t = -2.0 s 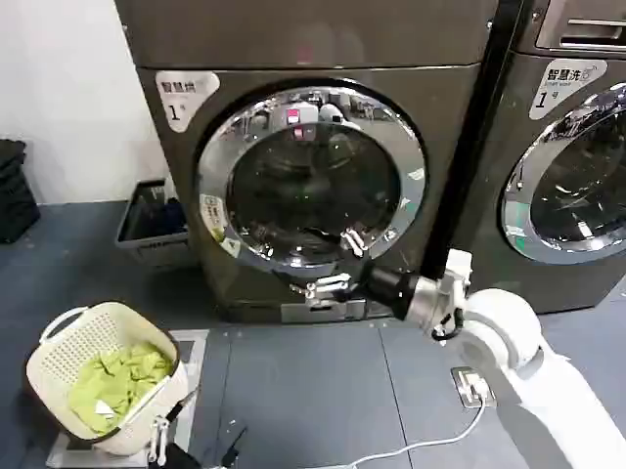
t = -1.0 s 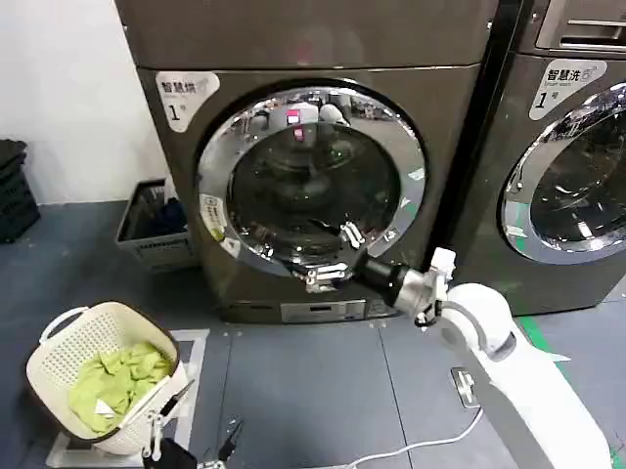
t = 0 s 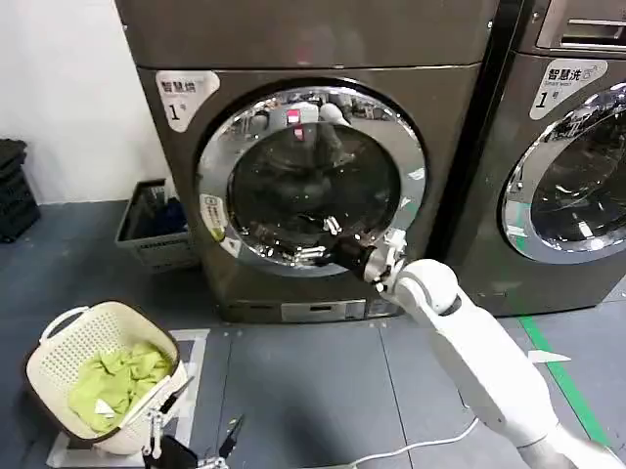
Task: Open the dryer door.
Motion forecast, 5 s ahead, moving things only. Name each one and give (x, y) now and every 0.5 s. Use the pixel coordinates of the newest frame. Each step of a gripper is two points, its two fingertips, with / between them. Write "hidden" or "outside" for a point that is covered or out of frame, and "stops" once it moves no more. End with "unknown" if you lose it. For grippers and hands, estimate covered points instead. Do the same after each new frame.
round chrome-rimmed dryer door: (311, 182) (311, 182) (311, 182) (311, 182) (311, 182) (311, 182) (311, 182) (311, 182) (310, 185) (307, 191) (306, 202)
left gripper: (195, 375)/(245, 413) (195, 374)/(247, 412) (196, 375)/(247, 414) (196, 374)/(246, 414) (196, 373)/(245, 413) (196, 372)/(244, 413) (195, 373)/(244, 413) (194, 372)/(244, 412) (188, 369)/(240, 407) (165, 363)/(220, 396) (149, 342)/(206, 370)
right gripper: (297, 214)/(267, 245) (290, 213)/(258, 244) (277, 214)/(244, 243) (264, 214)/(231, 241) (254, 212)/(223, 238) (245, 210)/(213, 237) (232, 210)/(201, 238) (223, 211)/(192, 239) (221, 217)/(191, 251) (217, 227)/(190, 269) (221, 248)/(200, 296)

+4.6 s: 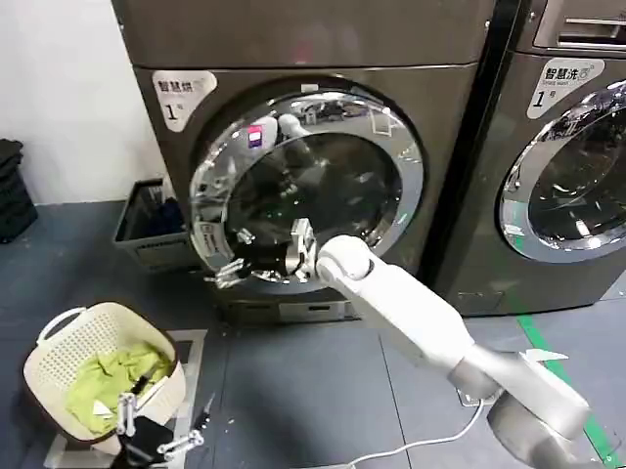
round chrome-rimmed dryer door: (306, 192) (306, 204) (306, 216) (322, 229) (342, 243) (357, 253) (376, 261) (403, 271) (451, 281) (501, 280) (524, 271)
left gripper: (159, 362)/(215, 393) (147, 338)/(203, 364) (135, 314)/(191, 336) (166, 293)/(216, 324) (209, 273)/(250, 317) (263, 264)/(297, 307) (304, 262)/(333, 309) (340, 256)/(367, 309) (382, 244)/(406, 302) (424, 232)/(451, 283) (451, 222)/(476, 272)
right gripper: (216, 230)/(190, 273) (222, 253)/(203, 302) (229, 276)/(216, 332) (273, 288)/(272, 350) (327, 298)/(339, 364) (416, 294)/(424, 361) outside outside outside outside outside

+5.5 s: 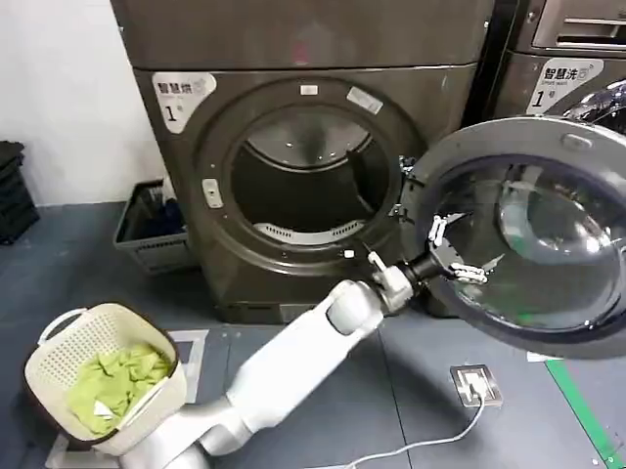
round chrome-rimmed dryer door: (539, 237) (542, 214) stops
left gripper: (469, 213)/(505, 254) (474, 216)/(510, 258) (464, 228)/(498, 267) (354, 243)/(391, 263) (244, 258)/(284, 259) (133, 284)/(175, 279) (86, 343)/(127, 319) (74, 365)/(117, 336) (82, 362)/(126, 333) (88, 353)/(130, 324) (85, 353)/(126, 324)

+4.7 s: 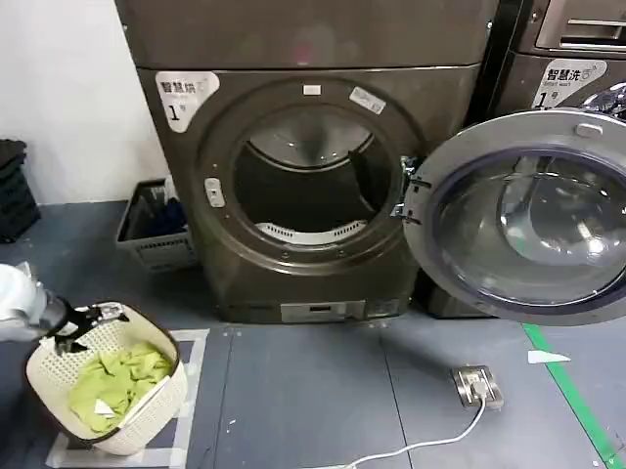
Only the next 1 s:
left gripper: (89, 349)/(130, 320) (82, 355)/(124, 327) (75, 361)/(118, 333)

